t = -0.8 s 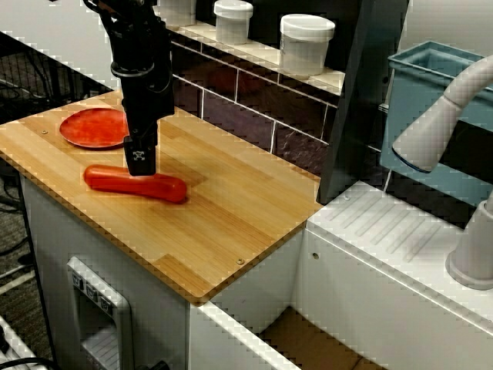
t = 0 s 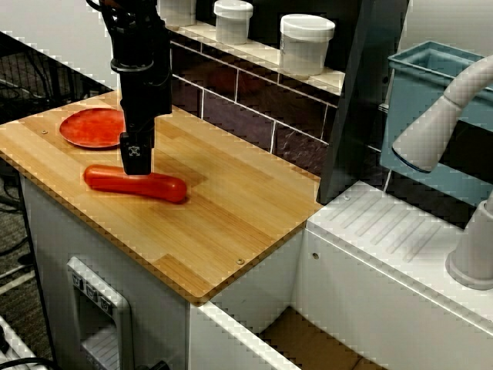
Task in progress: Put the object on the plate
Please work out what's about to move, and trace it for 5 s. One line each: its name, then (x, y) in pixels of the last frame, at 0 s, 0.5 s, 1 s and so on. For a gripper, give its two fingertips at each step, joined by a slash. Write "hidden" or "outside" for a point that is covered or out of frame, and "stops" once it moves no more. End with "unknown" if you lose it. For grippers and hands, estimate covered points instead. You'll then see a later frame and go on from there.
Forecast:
red toy sausage: (136, 183) (136, 183) (136, 182) (136, 182) (137, 162) (138, 138) (119, 106) (96, 78) (92, 92) (92, 109) (92, 116)
black robot gripper: (138, 174)/(143, 150) (136, 182)/(143, 160) (135, 190)/(142, 170) (134, 198)/(142, 181) (135, 180)/(141, 164) (138, 155)/(141, 141) (122, 121)/(122, 109) (102, 93)/(99, 81) (98, 107)/(96, 95) (98, 124)/(96, 112) (97, 129)/(95, 115)

